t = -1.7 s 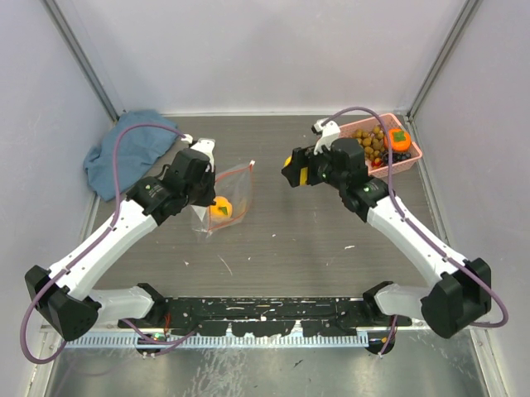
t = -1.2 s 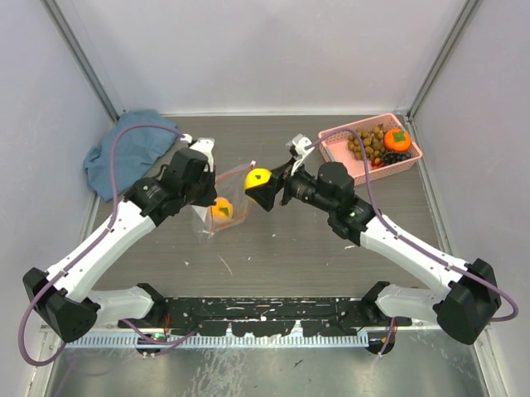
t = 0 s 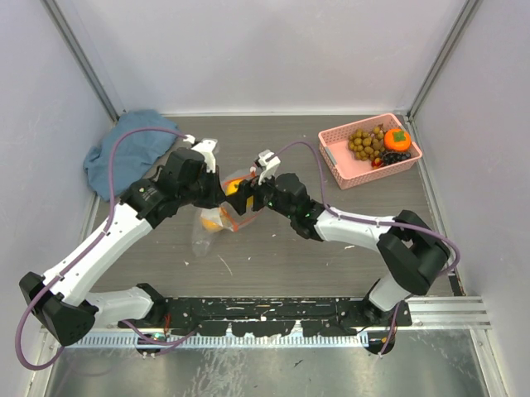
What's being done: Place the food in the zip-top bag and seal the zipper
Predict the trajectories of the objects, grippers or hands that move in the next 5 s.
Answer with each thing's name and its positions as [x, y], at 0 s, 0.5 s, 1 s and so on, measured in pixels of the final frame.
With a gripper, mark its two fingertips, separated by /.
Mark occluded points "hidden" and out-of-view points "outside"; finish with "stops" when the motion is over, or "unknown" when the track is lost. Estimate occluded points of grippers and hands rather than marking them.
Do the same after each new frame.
clear zip-top bag with orange zipper: [224, 209] [226, 209] [228, 209] [229, 209] [231, 208] [231, 210] [230, 211] [229, 212] [234, 208] [238, 204] [241, 202]
yellow lemon: [239, 192] [238, 194] [238, 196] [238, 198] [238, 200] [238, 204] [238, 208] [238, 209] [243, 204] [248, 199] [247, 200]
yellow-orange fruit with green leaf: [213, 220] [216, 220] [218, 221] [220, 221] [223, 222] [220, 222] [216, 222] [215, 221] [227, 219] [241, 217] [238, 219]
robot's left gripper: [224, 197]/[225, 197] [234, 199]/[235, 199] [236, 200]/[237, 201] [234, 202]/[236, 202] [228, 200]/[229, 201] [225, 199]/[226, 200] [225, 199]/[226, 199] [225, 199]/[226, 199] [225, 200]/[226, 200] [220, 202]/[221, 202] [216, 199]/[217, 199]
robot's right gripper: [227, 197]/[247, 185] [219, 193]/[237, 184] [226, 192]/[247, 186] [224, 195]/[244, 188] [225, 189]/[247, 179] [240, 191]/[264, 179] [257, 199]/[279, 192] [258, 211]/[274, 208] [258, 219]/[261, 219] [252, 190]/[253, 190] [269, 183]/[269, 183]

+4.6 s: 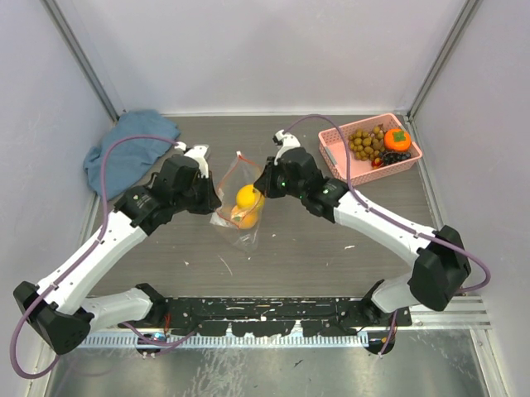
clear zip-top bag with orange zipper: [239, 203] [240, 202] [237, 201] [233, 202] [230, 203] [233, 202] [237, 199] [237, 199] [233, 204] [231, 207] [229, 209]
yellow lemon: [249, 198] [246, 200] [239, 200] [237, 202] [235, 204] [239, 202] [246, 197] [247, 197] [240, 204] [236, 208] [233, 207]
yellow-orange fruit with green leaf: [243, 217] [236, 219] [229, 221] [224, 221] [219, 220] [227, 217] [240, 213] [240, 214] [226, 218] [216, 220] [213, 222]
robot's right gripper: [257, 185]/[257, 184] [266, 186]/[268, 186] [255, 185]/[258, 184] [264, 175]/[267, 175] [247, 171]/[255, 168] [252, 195]/[263, 193] [244, 187]/[244, 187] [261, 183]/[262, 183] [258, 182]/[265, 179] [247, 194]/[269, 183] [244, 218]/[266, 205]

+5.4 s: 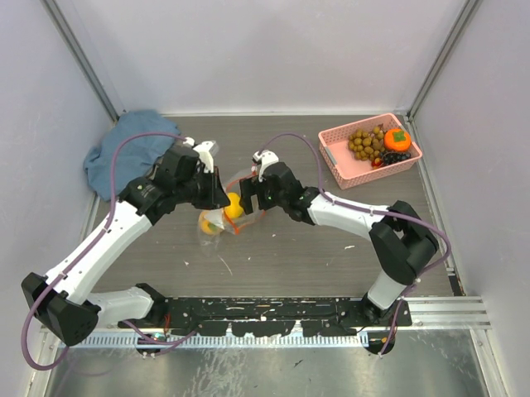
clear zip-top bag with orange zipper: [227, 210] [224, 210] [221, 210] [215, 217] [216, 223] [212, 217] [214, 213] stops
yellow lemon: [231, 206] [227, 208] [223, 210] [217, 208] [215, 215] [209, 211] stops
yellow-orange fruit with green leaf: [211, 223] [207, 225] [203, 227] [200, 227] [208, 237] [198, 233] [195, 228] [193, 223] stops
robot's left gripper: [228, 201]/[229, 202] [229, 203]/[230, 203] [226, 202]/[227, 202] [233, 200]/[234, 200] [240, 203]/[241, 203] [221, 201]/[222, 201] [214, 201]/[215, 201] [209, 200]/[210, 200] [206, 206]/[207, 207] stops
robot's right gripper: [241, 203]/[265, 194] [236, 202]/[260, 193] [242, 207]/[266, 197] [233, 215]/[254, 206] [228, 205]/[250, 199] [242, 201]/[265, 192] [285, 182]/[312, 176] [341, 145]/[370, 148] [385, 133]/[411, 142] stops

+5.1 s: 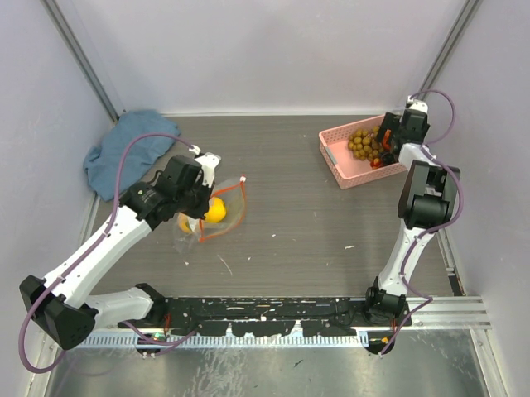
clear zip-top bag with orange zipper: [210, 213] [210, 214] [210, 214] [213, 214] [218, 214] [222, 214] [221, 216] [221, 218] [221, 218] [220, 218] [231, 206]
yellow lemon: [213, 210] [213, 210] [213, 211] [216, 210] [220, 209] [224, 209] [224, 210] [224, 210] [224, 210] [224, 210] [238, 200]
yellow-orange fruit with green leaf: [190, 221] [190, 221] [190, 221] [193, 221] [198, 222] [202, 223] [201, 220] [200, 218] [200, 218] [200, 218] [225, 218]
deep orange persimmon: [395, 139] [393, 141] [390, 143] [361, 156] [310, 176] [267, 195] [251, 211] [241, 221] [241, 220] [239, 221] [237, 209]
robot's left gripper: [207, 208]/[208, 208] [207, 208]/[208, 208] [209, 209]/[210, 209] [213, 205]/[215, 206] [218, 203]/[219, 204] [227, 205]/[228, 205] [231, 206]/[232, 206] [232, 206]/[233, 206] [232, 205]/[233, 206] [230, 206]/[231, 206] [221, 201]/[222, 201]
robot's right gripper: [383, 136]/[408, 144] [384, 136]/[408, 142] [385, 129]/[410, 137] [349, 146]/[373, 152] [292, 172]/[314, 168] [257, 201]/[274, 189] [241, 213]/[255, 201] [255, 215]/[272, 207] [258, 226]/[269, 224] [256, 228]/[257, 228] [248, 198]/[249, 197]

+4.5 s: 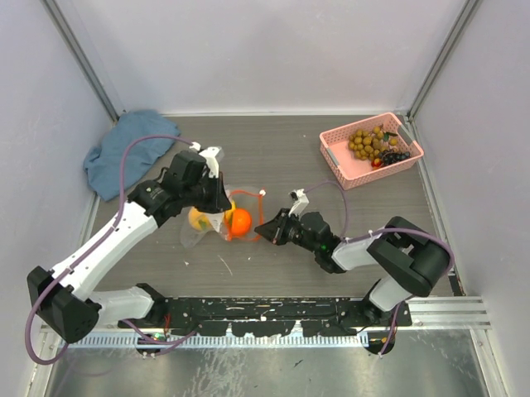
clear zip-top bag with orange zipper: [220, 218] [232, 205] [239, 202] [239, 200] [238, 199] [236, 199] [235, 200] [234, 200] stops
yellow lemon: [224, 210] [239, 200] [244, 196] [235, 195] [229, 195] [226, 196] stops
yellow-orange fruit with green leaf: [200, 218] [227, 218] [237, 218] [234, 220] [230, 221] [224, 221] [221, 222] [219, 222] stops
deep orange persimmon: [238, 222] [237, 207] [239, 199] [243, 204] [243, 207] [240, 209] [238, 211] [238, 212] stops
robot's left gripper: [230, 205]/[231, 206] [220, 201]/[221, 201] [217, 200]/[218, 200] [219, 197]/[220, 198] [217, 190]/[218, 190] [220, 195]/[221, 195] [217, 195]/[219, 195] [209, 188]/[210, 188] [209, 198]/[211, 199] stops
robot's right gripper: [256, 228]/[257, 228] [248, 195]/[248, 194] [266, 187]/[266, 187] [267, 181]/[267, 181] [269, 185]/[270, 184] [263, 191]/[273, 187] [264, 180]/[264, 180] [264, 184]/[265, 184] [265, 183]/[274, 179] [312, 164]/[326, 162] [362, 148]/[376, 152]

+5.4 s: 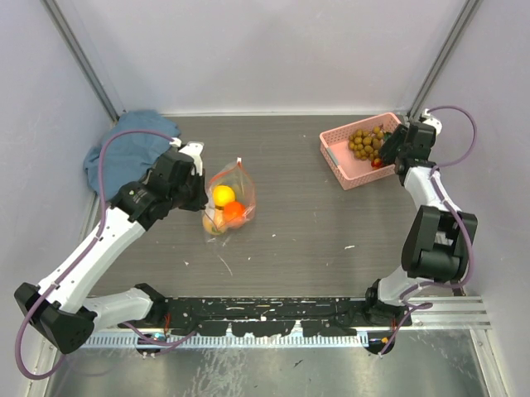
dark grape bunch: [395, 157] [395, 157] [395, 157] [392, 157] [391, 158] [392, 156] [392, 155] [365, 155] [335, 158] [302, 172] [274, 188]
robot's right gripper: [384, 148]/[399, 157] [386, 145]/[400, 155] [386, 145]/[400, 155] [389, 150]/[394, 153] [393, 150]/[393, 150] [396, 143]/[397, 143] [395, 141]/[395, 141] [376, 140]/[376, 141] [333, 146]/[334, 146] [298, 158]/[299, 158] [263, 181]/[263, 181]

